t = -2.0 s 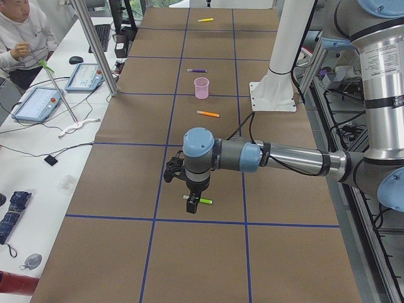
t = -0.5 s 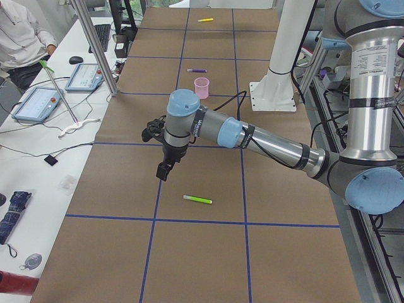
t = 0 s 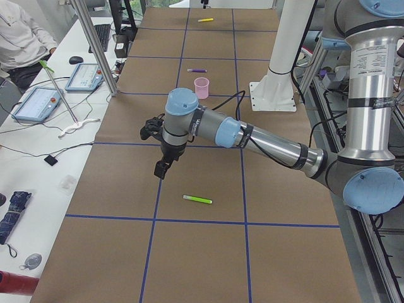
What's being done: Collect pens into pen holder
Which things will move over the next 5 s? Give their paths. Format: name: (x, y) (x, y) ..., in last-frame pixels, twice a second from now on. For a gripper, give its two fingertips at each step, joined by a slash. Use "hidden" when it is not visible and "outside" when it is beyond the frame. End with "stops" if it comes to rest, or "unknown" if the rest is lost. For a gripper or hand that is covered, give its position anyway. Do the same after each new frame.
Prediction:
yellow pen: (206, 20) (206, 20) (206, 20) (206, 20) (206, 20) (206, 20) (206, 20) (206, 20) (206, 20) (196, 17) (186, 13)
robot's left gripper: (161, 178)/(175, 161) (162, 178)/(175, 161) (162, 178)/(175, 161) (162, 177)/(175, 161) (161, 177)/(175, 161) (161, 177)/(175, 161) (161, 177)/(175, 161) (161, 177)/(175, 161) (161, 177)/(175, 161) (161, 177)/(175, 160) (154, 166)/(169, 152)
robot's right gripper: (205, 10)/(203, 6) (208, 13)/(206, 8) (204, 16)/(203, 11) (204, 20)/(202, 16) (204, 22)/(202, 18) (203, 22)/(202, 20) (203, 23)/(202, 21) (203, 23)/(202, 21) (202, 23)/(202, 22) (197, 21)/(197, 20) (182, 15)/(182, 14)

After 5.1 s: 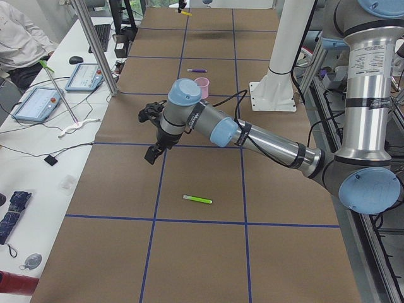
yellow pen: (184, 13) (185, 27) (186, 42) (189, 55) (194, 64) (200, 72) (202, 78) (202, 82) (202, 86) stops
robot's left gripper: (151, 163)/(168, 149) (150, 151)/(166, 138) (151, 150)/(166, 137) (151, 153)/(166, 140) (151, 155)/(166, 142) (151, 155)/(166, 142) (151, 155)/(166, 142) (152, 158)/(166, 145) (163, 172)/(172, 155) (179, 187)/(185, 170) (187, 202)/(192, 186)
robot's right gripper: (180, 14)/(179, 13) (176, 21)/(176, 20) (177, 37)/(176, 36) (186, 56)/(185, 56) (196, 68)/(195, 67) (199, 72)/(198, 70) (199, 74)/(197, 70) (197, 72)/(193, 65) (181, 66)/(179, 59) (174, 45)/(174, 40) (175, 38)/(174, 33)

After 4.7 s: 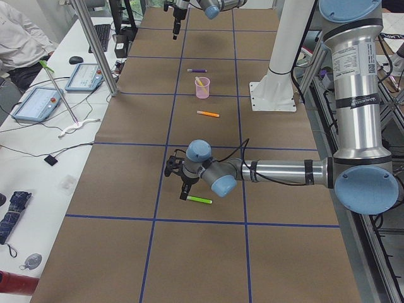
green pen: (198, 199) (198, 199) (198, 199) (198, 198) (198, 197) (194, 185) (174, 126) (183, 110) (192, 94) (200, 81) (201, 84)
robot's left gripper: (183, 196)/(189, 179) (189, 203)/(195, 188) (192, 202)/(195, 193) (190, 202)/(193, 194) (190, 199)/(191, 196) (183, 174)/(185, 171) (167, 118)/(170, 116) (179, 80)/(182, 78) (191, 66)/(194, 64) (195, 70)/(198, 68) (194, 71)/(200, 68)

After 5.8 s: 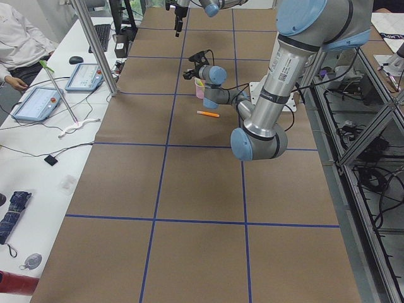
robot's left gripper: (185, 73)/(198, 66) (182, 78)/(194, 69) (178, 91)/(188, 80) (178, 91)/(188, 79) (178, 89)/(188, 78) (178, 89)/(188, 78) (178, 90)/(188, 79) (179, 90)/(189, 79) (181, 93)/(191, 82) (182, 95)/(192, 84) (182, 96)/(192, 85)
robot's right gripper: (177, 37)/(176, 31) (178, 39)/(178, 33) (185, 54)/(187, 48) (192, 67)/(193, 60) (192, 72)/(193, 66) (191, 73)/(192, 69) (192, 72)/(192, 71) (186, 65)/(186, 64) (183, 57)/(183, 56) (188, 60)/(188, 59) (191, 68)/(191, 67)

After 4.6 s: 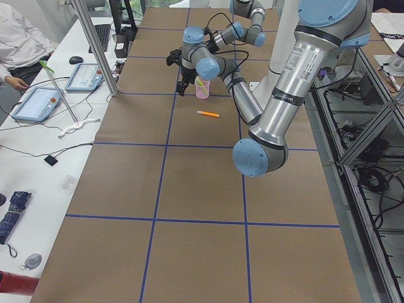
robot's left gripper: (182, 95)/(192, 84) (182, 96)/(192, 85) (182, 96)/(192, 85) (185, 98)/(194, 87) (195, 104)/(200, 92) (198, 111)/(202, 100) (201, 114)/(205, 104) (204, 115)/(207, 108) (204, 116)/(206, 110) stops
robot's right gripper: (188, 61)/(189, 60) (191, 69)/(191, 68) (193, 72)/(194, 69) (190, 68)/(192, 63) (179, 57)/(182, 51) (175, 38)/(176, 32) (176, 28)/(175, 22) stops

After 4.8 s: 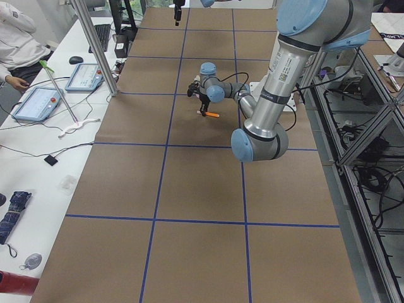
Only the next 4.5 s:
orange pen: (208, 114) (207, 109) (204, 98) (201, 87) (198, 75) (202, 82) hidden hidden hidden (203, 86)
robot's left gripper: (204, 116)/(206, 112) (203, 109)/(204, 107) (196, 84)/(198, 82) (193, 69)/(195, 67) (195, 70)/(198, 69) (197, 70)/(201, 68) (194, 73)/(205, 66) (187, 94)/(199, 86) (171, 117)/(184, 107) (161, 146)/(176, 135)
robot's right gripper: (177, 27)/(176, 21) (177, 27)/(176, 21) (177, 27)/(176, 21) (177, 26)/(176, 20) (176, 26)/(175, 20) (176, 26)/(175, 20) (176, 25)/(175, 19) (176, 18)/(174, 12) (182, 8)/(180, 2) (199, 6)/(197, 0)

